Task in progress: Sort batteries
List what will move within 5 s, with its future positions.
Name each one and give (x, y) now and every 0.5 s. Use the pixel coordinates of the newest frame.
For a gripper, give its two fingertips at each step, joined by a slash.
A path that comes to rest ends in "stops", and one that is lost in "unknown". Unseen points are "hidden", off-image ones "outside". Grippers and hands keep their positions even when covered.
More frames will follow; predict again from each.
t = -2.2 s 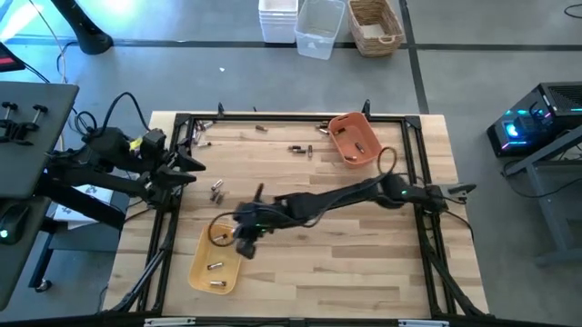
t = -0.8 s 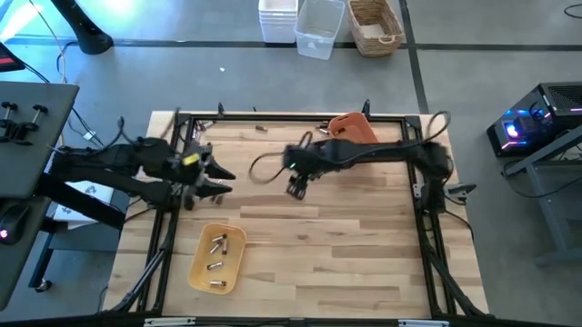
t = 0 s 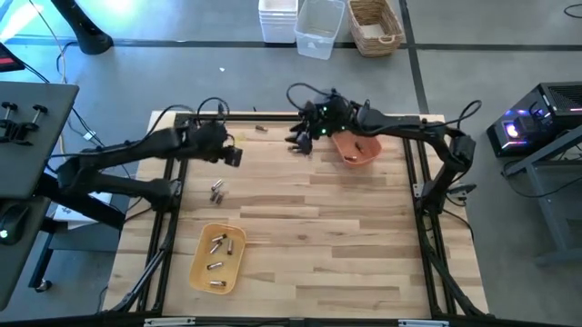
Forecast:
silver battery: (230, 247) (235, 247) (238, 247) stops
silver battery: hidden hidden (205, 144) (205, 144) (205, 144) (207, 139) (218, 130) hidden hidden (231, 249) (230, 247)
robot's left gripper: (227, 151)/(236, 154) (207, 148)/(215, 151) (197, 136)/(203, 142) (203, 142)/(207, 148) (204, 145)/(206, 151) (208, 142)/(209, 143) (219, 129)/(220, 130) (230, 177)/(231, 178) (220, 239)/(221, 241) (222, 240)/(224, 249) (221, 188)/(227, 200)
robot's right gripper: (286, 140)/(289, 132) (286, 137)/(291, 129) (289, 141)/(293, 133) (291, 143)/(295, 135) (291, 144)/(295, 136) (289, 147)/(293, 139) (289, 147)/(293, 139) (291, 140)/(295, 131) (289, 145)/(293, 137) (285, 155)/(289, 149) (289, 148)/(292, 140)

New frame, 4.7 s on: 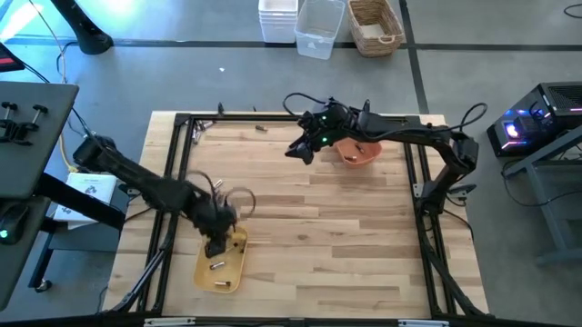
silver battery: (217, 185) (217, 185) (217, 185) (217, 185) (217, 185) (221, 189) hidden (230, 268) (234, 268) stops
robot's left gripper: (222, 234)/(225, 247) (211, 174)/(219, 185) (215, 176)/(223, 185) (215, 180)/(223, 188) (219, 183)/(220, 184) (237, 185)/(238, 186) (220, 248)/(221, 250) (219, 262)/(222, 272) (224, 200)/(229, 210) (242, 173)/(249, 180) (250, 152)/(257, 160)
robot's right gripper: (286, 154)/(290, 147) (291, 148)/(294, 140) (295, 153)/(297, 144) (295, 153)/(298, 144) (295, 152)/(298, 144) (295, 153)/(298, 144) (295, 153)/(298, 144) (295, 149)/(299, 142) (311, 147)/(321, 144) (309, 152)/(319, 149) (308, 158)/(317, 156)

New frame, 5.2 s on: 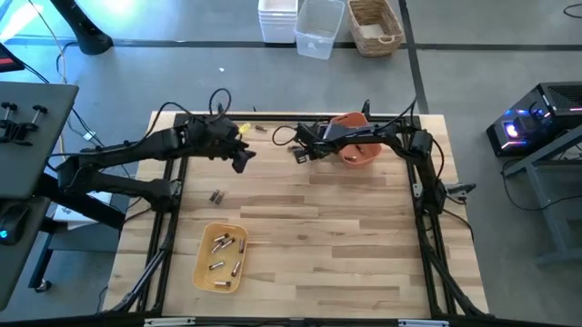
dark battery: (310, 151) (321, 139) (350, 141) (357, 151) stops
robot's left gripper: (249, 146)/(255, 153) (241, 125)/(248, 132) (244, 126)/(250, 132) (261, 135)/(268, 141) (252, 114)/(258, 120) (239, 116)/(245, 121) stops
robot's right gripper: (316, 158)/(317, 158) (323, 136)/(324, 136) (349, 142)/(353, 142) (338, 131)/(348, 129) (301, 137)/(309, 137) (295, 153)/(301, 145) (299, 156)/(303, 148) (300, 162)/(303, 156) (297, 167)/(301, 162) (297, 154)/(297, 153) (335, 114)/(336, 114)

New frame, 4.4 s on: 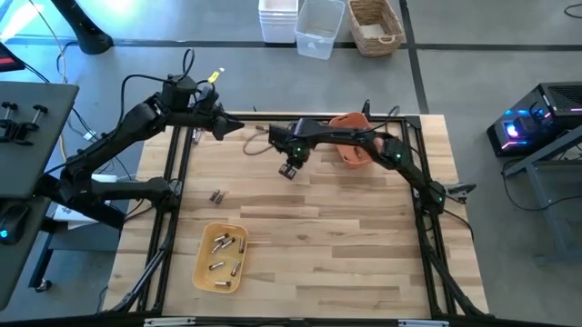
robot's left gripper: (239, 120)/(244, 125) (237, 119)/(242, 124) (234, 118)/(240, 123) (230, 116)/(240, 120) (203, 110)/(213, 109) (208, 112)/(208, 112) (207, 112)/(207, 112) (207, 114)/(207, 114) (211, 120)/(211, 120) (208, 118)/(216, 119) (208, 115)/(216, 119)
robot's right gripper: (297, 164)/(297, 163) (330, 116)/(331, 115) (353, 139)/(354, 139) (349, 142)/(357, 138) (337, 132)/(346, 128) (333, 135)/(342, 131) (331, 136)/(339, 131) (330, 129)/(338, 125) (328, 127)/(335, 123) stops

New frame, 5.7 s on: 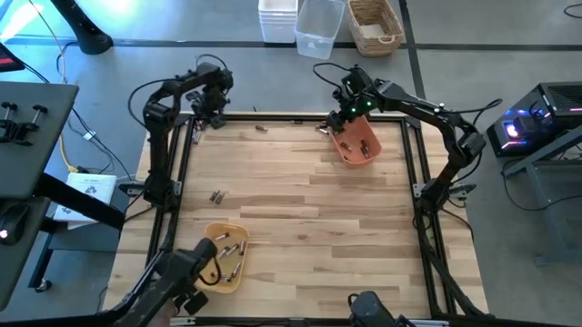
silver battery: (207, 124) (208, 124) (208, 124) (208, 124) (209, 124) (212, 123) hidden hidden (221, 267) stops
robot's left gripper: (198, 121)/(204, 127) (206, 121)/(211, 127) (206, 122)/(212, 127) (205, 127)/(211, 133) (209, 131)/(210, 132) (211, 126)/(212, 127) (243, 138)/(244, 139) (241, 192)/(242, 193) (230, 250)/(231, 254) (229, 247)/(234, 254) (233, 179)/(241, 187)
robot's right gripper: (325, 125)/(332, 121) (324, 123)/(330, 119) (324, 123)/(331, 119) (324, 123)/(331, 120) (324, 123)/(331, 120) (324, 123)/(331, 119) (324, 123)/(331, 119) (325, 126)/(329, 121) (323, 150)/(326, 142) (323, 154)/(325, 147) (316, 147)/(319, 140)

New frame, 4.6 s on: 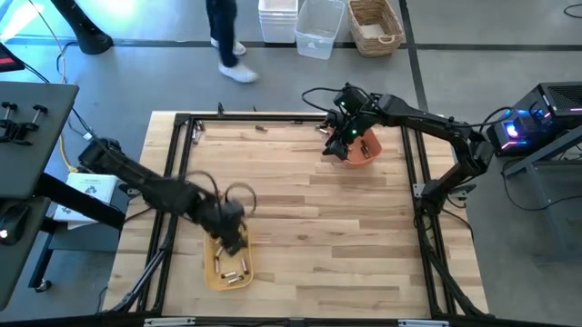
orange plastic tray: (355, 140) (355, 140) (355, 140) (355, 140) (355, 140) (355, 140) (355, 140) (355, 140) (352, 141) (337, 145) (318, 150)
dark battery: (365, 152) (365, 152) (365, 152) (365, 152) (365, 152) (365, 152) (365, 152) (365, 152) (362, 153) (343, 161) (322, 166)
dark battery: (346, 146) (346, 146) (346, 146) (346, 146) (346, 146) (346, 146) (346, 146) (346, 146) (344, 146) (334, 148) (322, 149)
dark battery: (347, 159) (347, 159) (347, 159) (347, 159) (347, 159) (347, 159) (347, 159) (347, 159) (345, 159) (332, 162) (316, 164)
dark battery: (219, 199) (219, 199) (219, 199) (219, 199) (219, 199) (226, 198) (233, 198) (244, 198) (254, 198) (263, 198) (269, 197)
robot's left gripper: (233, 237)/(239, 244) (232, 164)/(240, 172) (225, 139)/(233, 144) (215, 162)/(224, 168) (209, 189)/(218, 195) (211, 194)/(217, 199) (218, 188)/(219, 189) (249, 160)/(250, 161) (303, 147)/(304, 148) (318, 136)/(319, 137) (307, 133)/(307, 134)
robot's right gripper: (323, 154)/(325, 147) (312, 139)/(316, 133) (296, 142)/(302, 137) (288, 151)/(290, 145) (292, 164)/(293, 157) (290, 175)/(292, 168) (316, 140)/(324, 135) (361, 115)/(362, 115) (379, 126)/(379, 126) (356, 143)/(356, 143) (340, 160)/(340, 160)

